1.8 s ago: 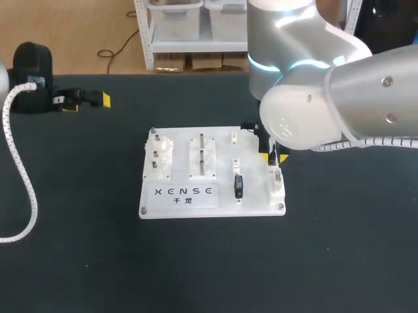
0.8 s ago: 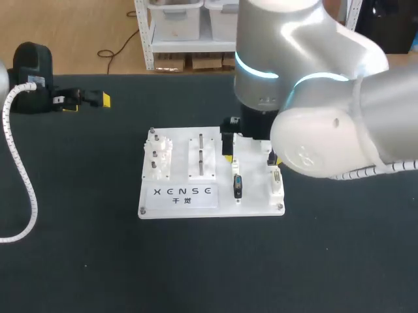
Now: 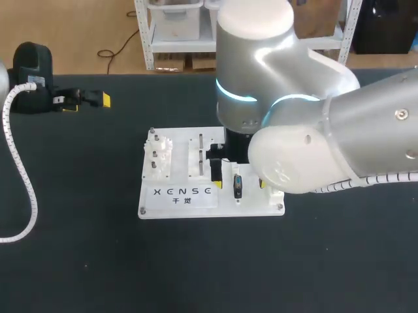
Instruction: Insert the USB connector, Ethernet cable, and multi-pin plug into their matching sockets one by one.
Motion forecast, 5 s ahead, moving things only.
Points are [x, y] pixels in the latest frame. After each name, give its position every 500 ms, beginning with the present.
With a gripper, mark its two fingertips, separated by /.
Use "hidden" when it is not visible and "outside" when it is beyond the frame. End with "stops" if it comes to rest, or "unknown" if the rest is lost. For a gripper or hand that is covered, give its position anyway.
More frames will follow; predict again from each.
black multi-pin plug: [238, 186] [238, 186] [238, 186] [238, 186] [238, 185] [236, 181] [243, 166] [263, 160] [275, 164] [279, 168] [280, 169]
robot's right gripper: [224, 186]/[263, 185] [233, 194]/[248, 193] [233, 193]/[246, 192] [236, 192]/[243, 192] [236, 190]/[243, 190] [235, 186]/[242, 186] [240, 171]/[248, 171] [261, 165]/[268, 165] [276, 169]/[284, 170] [276, 172]/[284, 173] [278, 174]/[285, 174]

